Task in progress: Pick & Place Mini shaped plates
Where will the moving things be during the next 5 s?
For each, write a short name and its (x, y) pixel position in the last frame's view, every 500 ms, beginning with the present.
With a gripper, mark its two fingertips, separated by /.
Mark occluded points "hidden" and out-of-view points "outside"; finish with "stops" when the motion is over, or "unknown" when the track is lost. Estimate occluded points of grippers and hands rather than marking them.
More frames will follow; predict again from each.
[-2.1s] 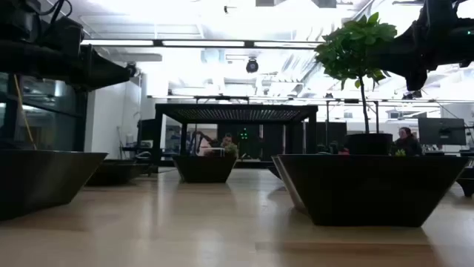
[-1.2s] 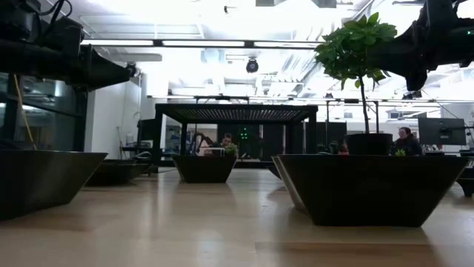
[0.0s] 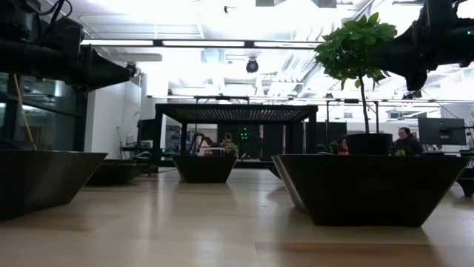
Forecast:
robot's right gripper: (367, 53)/(366, 61) (367, 53)/(366, 61) (367, 50)/(367, 58) (376, 45)/(381, 50) (390, 62)/(398, 64) (412, 120)/(421, 119) (407, 149)/(417, 148) (403, 159)/(412, 159) (399, 168)/(407, 168) (399, 171)/(407, 171) (402, 171)/(403, 171)

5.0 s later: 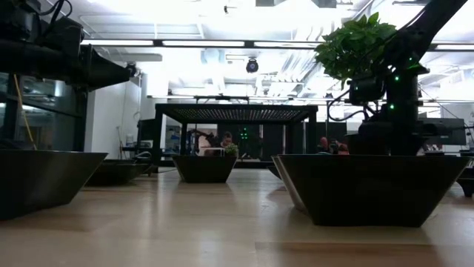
small black shallow plate: hidden hidden hidden hidden (341, 110) (312, 101) (283, 92) (279, 100) (283, 105) stops
robot's right gripper: (402, 171)/(403, 171) (403, 168)/(403, 168) (383, 148)/(383, 148) (367, 123)/(367, 123) (344, 92)/(344, 92) (303, 61)/(303, 61) (286, 82)/(286, 82) (284, 101)/(284, 101) (289, 104)/(289, 104) (292, 107)/(292, 107) (292, 108)/(292, 108)

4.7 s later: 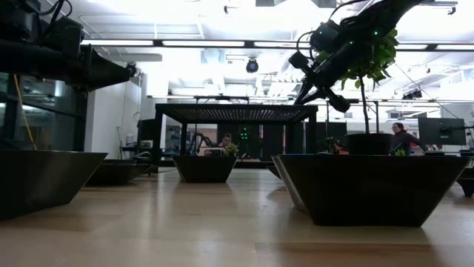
robot's right gripper: (292, 107)/(292, 107) (292, 108)/(292, 108) (292, 108)/(292, 108) (293, 109)/(293, 109) (292, 109)/(295, 111) (288, 104)/(294, 110) (298, 85)/(303, 92) (328, 71)/(334, 77) (368, 74)/(374, 80) (398, 94)/(403, 96) (410, 117)/(413, 118)

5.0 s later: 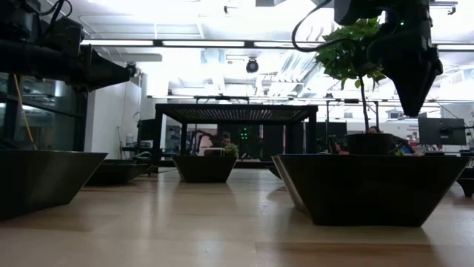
small black angular dish: hidden hidden hidden hidden hidden hidden hidden (415, 134) (378, 105) (341, 75) (307, 68)
robot's right gripper: (410, 117)/(413, 118) (415, 141)/(416, 139) (412, 158)/(413, 152) (414, 166)/(415, 159) (418, 166)/(419, 162) (417, 164)/(417, 164) (425, 157)/(426, 156) (411, 124)/(411, 124) (381, 83)/(381, 83) (349, 57)/(349, 57) (305, 47)/(305, 47)

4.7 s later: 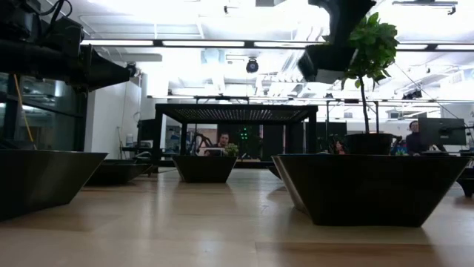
small black angular dish: (327, 63) (294, 72) (261, 80) (234, 88) (233, 97) (238, 101) (241, 102) stops
robot's right gripper: (336, 52)/(336, 52) (278, 44)/(278, 44) (245, 70)/(245, 70) (242, 81)/(242, 81) (243, 91)/(243, 91) (248, 99)/(248, 99) (251, 99)/(251, 99) (251, 99)/(250, 99) (251, 84)/(246, 79) (286, 39)/(286, 40) (341, 48)/(342, 52)

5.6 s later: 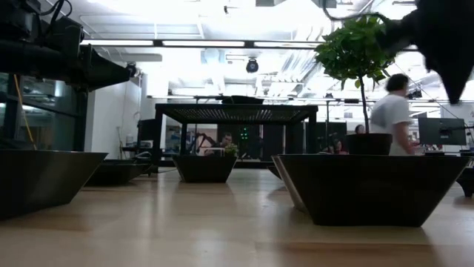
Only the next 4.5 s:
small black footed dish: (470, 181) (470, 181) (470, 181) (470, 181) (470, 181) (470, 181) (470, 181) (470, 181) (472, 180) (471, 167)
robot's right gripper: (455, 104)/(455, 107) outside outside outside outside outside outside outside outside outside

